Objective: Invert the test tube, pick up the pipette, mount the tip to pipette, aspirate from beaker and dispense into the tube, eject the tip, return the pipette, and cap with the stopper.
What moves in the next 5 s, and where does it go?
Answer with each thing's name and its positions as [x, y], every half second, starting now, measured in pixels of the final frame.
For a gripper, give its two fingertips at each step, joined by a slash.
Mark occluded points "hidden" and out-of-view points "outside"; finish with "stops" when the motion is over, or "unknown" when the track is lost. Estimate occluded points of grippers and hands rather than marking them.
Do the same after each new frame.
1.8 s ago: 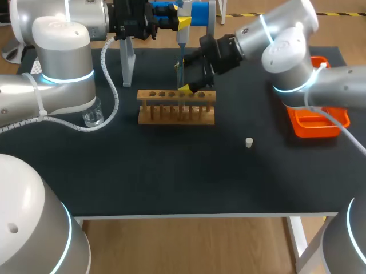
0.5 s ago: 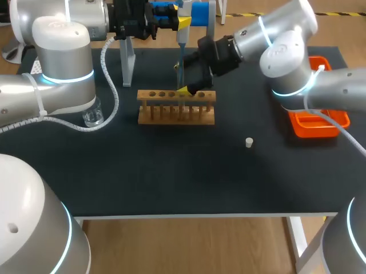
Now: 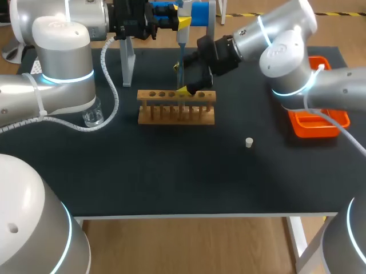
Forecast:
white and blue pipette with tip: [183, 31] [183, 31] [183, 31] [183, 29] [185, 24] [187, 20] [188, 17] [189, 15] [189, 13] [187, 16] [182, 27]
robot's left gripper: [189, 12]/[191, 18] [189, 12]/[191, 18] [189, 12]/[191, 18] [189, 11]/[191, 16] [192, 4]/[194, 10] outside/[198, 5] outside/[201, 2] outside outside outside outside

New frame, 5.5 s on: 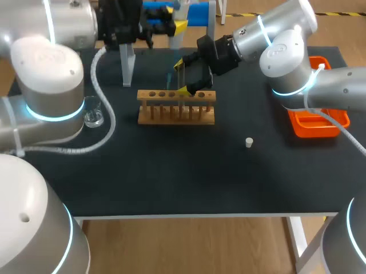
white and blue pipette with tip: [176, 38] [176, 61] [181, 78] [182, 80] stops
robot's left gripper: [183, 15]/[187, 21] [180, 45]/[184, 51] [185, 59]/[188, 66] [188, 62]/[191, 68] stops
robot's right gripper: [176, 92]/[173, 71] [176, 92]/[173, 71] [176, 92]/[173, 71] [176, 92]/[173, 71] [176, 92]/[173, 71] [176, 92]/[173, 71] [176, 92]/[173, 71] [176, 92]/[173, 71] [183, 92]/[180, 70] [207, 93]/[204, 70] [227, 95]/[222, 69]

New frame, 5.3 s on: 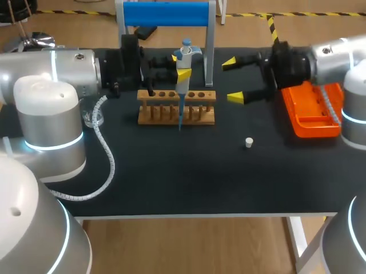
white and blue pipette with tip: [183, 81] [183, 81] [183, 81] [183, 81] [183, 81] [183, 81] [183, 81] [183, 81] [184, 81] [194, 79] [226, 74]
robot's left gripper: [188, 63]/[191, 69] [188, 63]/[191, 69] [188, 63]/[191, 69] [188, 63]/[191, 69] [188, 63]/[191, 69] [188, 63]/[191, 69] [188, 63]/[191, 69] [188, 63]/[191, 69] [188, 62]/[191, 69] [186, 57]/[193, 75] [185, 54]/[194, 78]
robot's right gripper: [225, 96]/[220, 70] [212, 96]/[207, 71] [199, 99]/[196, 74] [192, 97]/[191, 72] [185, 90]/[184, 75] [179, 86]/[177, 71] [174, 85]/[173, 72] [172, 85]/[170, 73] [173, 83]/[172, 77] [180, 83]/[179, 76] [217, 78]/[214, 72]

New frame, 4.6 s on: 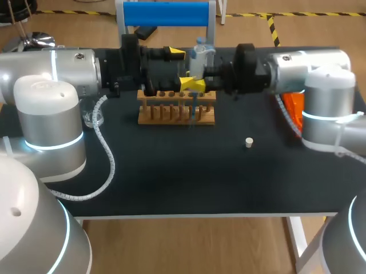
white and blue pipette with tip: [196, 79] [234, 73] [249, 69] [265, 66] [286, 62] [310, 56] [335, 50] [341, 50] [342, 53] [343, 55] [343, 56]
robot's right gripper: [185, 83]/[183, 77] [224, 77]/[221, 70] [236, 75]/[233, 69] [242, 74]/[239, 68] [290, 66]/[285, 60] [317, 56]/[313, 49] [329, 53]/[325, 47] [335, 54]/[330, 48] [336, 56]/[332, 50] [336, 58]/[332, 52] [336, 59]/[332, 54]

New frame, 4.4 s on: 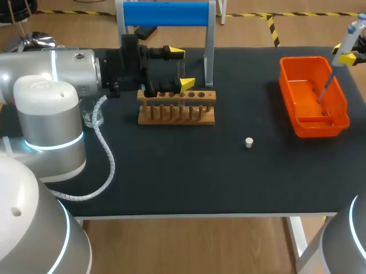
robot's left gripper: [185, 54]/[194, 78] [185, 54]/[194, 78] [185, 54]/[194, 78] [185, 54]/[194, 78] [185, 54]/[194, 78] [216, 39]/[228, 62] [258, 26]/[274, 48] [284, 31]/[291, 39] [289, 36]/[289, 36] [306, 29]/[306, 29] [329, 21]/[329, 21]

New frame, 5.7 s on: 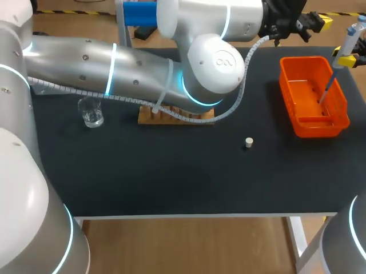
robot's left gripper: [332, 21]/[332, 21] [332, 21]/[332, 21] [332, 21]/[332, 21] [336, 20]/[336, 20] [347, 16]/[347, 16] [352, 18]/[352, 18] [355, 21]/[355, 21] [357, 24]/[357, 24] [355, 26]/[355, 26] [353, 27]/[353, 27] [352, 27]/[352, 27]

